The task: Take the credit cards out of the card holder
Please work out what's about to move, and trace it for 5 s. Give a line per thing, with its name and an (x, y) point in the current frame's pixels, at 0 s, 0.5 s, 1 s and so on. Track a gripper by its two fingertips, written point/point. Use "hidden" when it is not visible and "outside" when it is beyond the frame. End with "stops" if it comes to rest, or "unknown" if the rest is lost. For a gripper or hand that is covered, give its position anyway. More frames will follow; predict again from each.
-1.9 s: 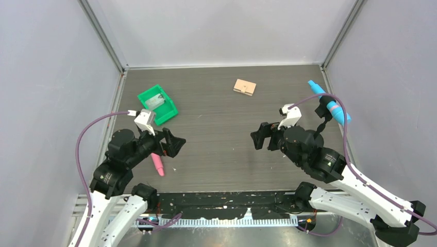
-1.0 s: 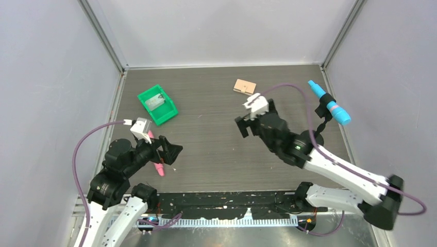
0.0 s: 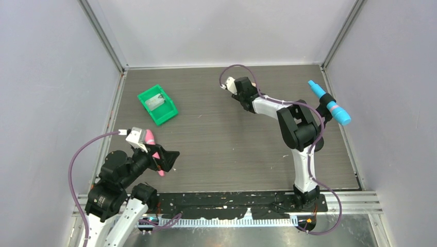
tan card holder: (244, 87) (245, 87) (245, 87) hidden (244, 87) (244, 87) (244, 87) (244, 87) (244, 87) (251, 96) (259, 123)
robot's right gripper: (249, 97)/(254, 89) (248, 96)/(251, 91) (251, 93)/(251, 92) (254, 95)/(254, 94) (242, 80)/(254, 70) (239, 81)/(252, 76) (243, 86)/(251, 87) (241, 88)/(249, 89) (243, 88)/(247, 89) (250, 98)/(253, 98) (262, 128)/(264, 128)

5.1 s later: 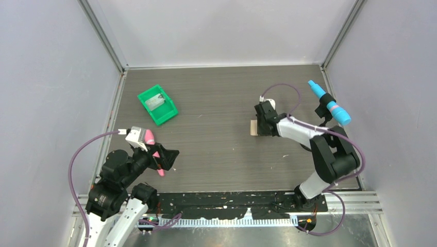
tan card holder: (260, 128) (239, 159) (237, 163) stops
robot's left gripper: (161, 146)/(179, 150) (160, 145)/(178, 148) (163, 146)/(180, 147) (162, 147)/(180, 148) (162, 147)/(180, 148) (167, 149)/(183, 150) (175, 153)/(189, 153) (191, 160)/(205, 162) (206, 161)/(220, 167) (216, 161)/(229, 166) (223, 165)/(234, 170)
robot's right gripper: (261, 133)/(263, 133) (242, 164)/(245, 162) (242, 161)/(248, 157) (237, 161)/(243, 159) (239, 162)/(241, 161) (237, 157)/(238, 156) (232, 156)/(233, 155) (240, 161)/(242, 160) (246, 166)/(254, 165) (241, 164)/(252, 167) (242, 165)/(250, 167)

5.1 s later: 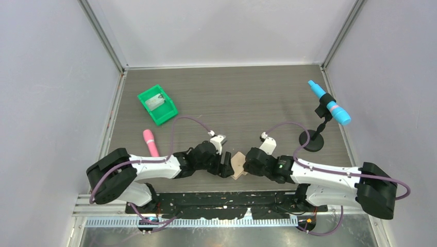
tan card holder: (237, 166) (241, 166) (242, 166) hidden hidden (246, 166) (242, 169) (237, 170) (233, 171) stops
robot's left gripper: (222, 167)/(234, 172) (227, 164)/(240, 174) (229, 166)/(241, 176) (230, 168)/(242, 180) (232, 168)/(239, 175) (231, 169)/(233, 171) (210, 164)/(215, 165) (202, 162)/(209, 162) (208, 164)/(219, 166) (216, 167)/(227, 171) (223, 166)/(223, 167)
robot's right gripper: (244, 166)/(250, 167) (248, 167)/(249, 168) (249, 166)/(249, 166) (250, 165)/(250, 165) (250, 165)/(251, 165) (251, 164)/(251, 164) (241, 173)/(241, 173) (218, 163)/(219, 163) (221, 159)/(231, 157) (235, 161)/(245, 160) (235, 164)/(247, 162)

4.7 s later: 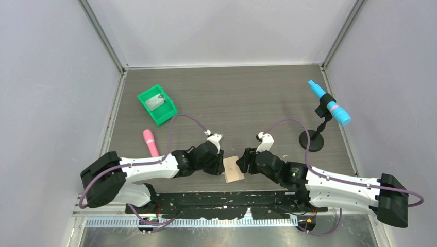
robot's right gripper: (237, 162)/(247, 160) (233, 167)/(247, 165) (228, 169)/(241, 167) (228, 169)/(240, 167) (235, 165)/(244, 164) (237, 164)/(243, 163) (249, 164)/(256, 163) (246, 157)/(254, 157) (228, 160)/(235, 158) (227, 167)/(238, 165) (228, 169)/(237, 167)

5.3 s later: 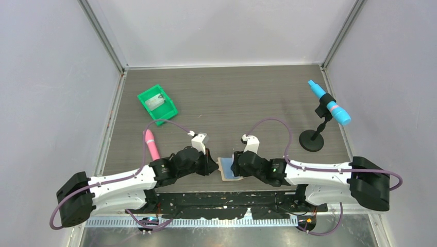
robot's right gripper: (232, 167)/(241, 166) (245, 169)/(254, 167) (242, 166)/(250, 164) (229, 166)/(236, 164) (224, 170)/(234, 167) (225, 170)/(233, 168) (227, 169)/(235, 167) (226, 169)/(236, 166) stops

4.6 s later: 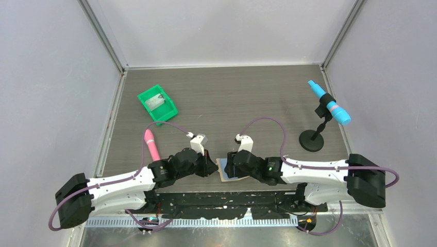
robot's right gripper: (225, 170)/(236, 167) (224, 172)/(235, 170) (226, 171)/(236, 169) (232, 170)/(243, 168) (239, 169)/(249, 166) (244, 168)/(253, 166) (235, 163)/(241, 161) (235, 165)/(239, 164) (232, 166)/(235, 165) stops

